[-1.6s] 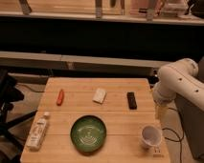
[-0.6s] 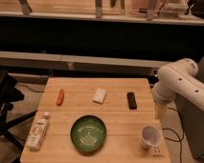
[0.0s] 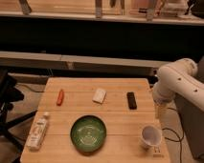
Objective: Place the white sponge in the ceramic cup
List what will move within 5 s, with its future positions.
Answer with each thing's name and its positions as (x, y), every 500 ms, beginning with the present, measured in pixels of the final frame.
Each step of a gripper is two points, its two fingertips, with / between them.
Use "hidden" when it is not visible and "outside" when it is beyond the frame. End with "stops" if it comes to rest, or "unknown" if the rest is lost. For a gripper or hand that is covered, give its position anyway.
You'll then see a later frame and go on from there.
robot's right gripper: (155, 116)/(149, 94) (151, 112)/(143, 90) (142, 108)/(133, 87) (138, 106)/(129, 86) (134, 104)/(124, 84) (131, 101)/(120, 82) (128, 98)/(117, 80) (126, 97)/(114, 79) (124, 96)/(111, 79) (121, 96)/(109, 80) (119, 96)/(107, 80)

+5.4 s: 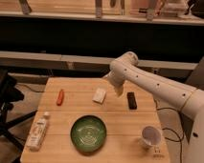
robot's right gripper: (118, 96)/(105, 81) (115, 97)/(102, 82) (114, 98)/(101, 84) (113, 100)/(100, 86) (111, 101)/(97, 89) (109, 103)/(95, 91) (109, 103)/(94, 93) (108, 104)/(93, 94) (108, 104)/(93, 94) (108, 105)/(93, 96) (105, 104)/(95, 98)

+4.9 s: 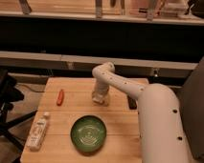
white sponge: (99, 96) (100, 95) (101, 94) (103, 92) (104, 92) (109, 92) (115, 93) (120, 95) (125, 96) (129, 98) (132, 101)
robot's right gripper: (106, 104)/(95, 98) (102, 102)/(99, 101) (101, 101)/(100, 100) (103, 98)/(102, 97) (106, 97)/(105, 96) (109, 98)/(108, 97) (115, 100)/(113, 99) (120, 100)/(118, 99) (125, 101)/(123, 100) (128, 103)/(127, 102) (133, 107)/(132, 106)

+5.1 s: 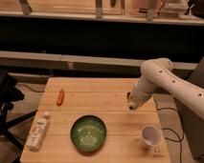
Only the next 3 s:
white sponge: (133, 102) (137, 107) (141, 114) (143, 119) (145, 122) (146, 124) (148, 126)
robot's right gripper: (134, 109)/(133, 107) (139, 116)/(138, 114) (141, 121)/(140, 120) (143, 124)/(141, 122) (146, 129)/(144, 127) (147, 130)/(145, 128) (149, 133)/(145, 129)

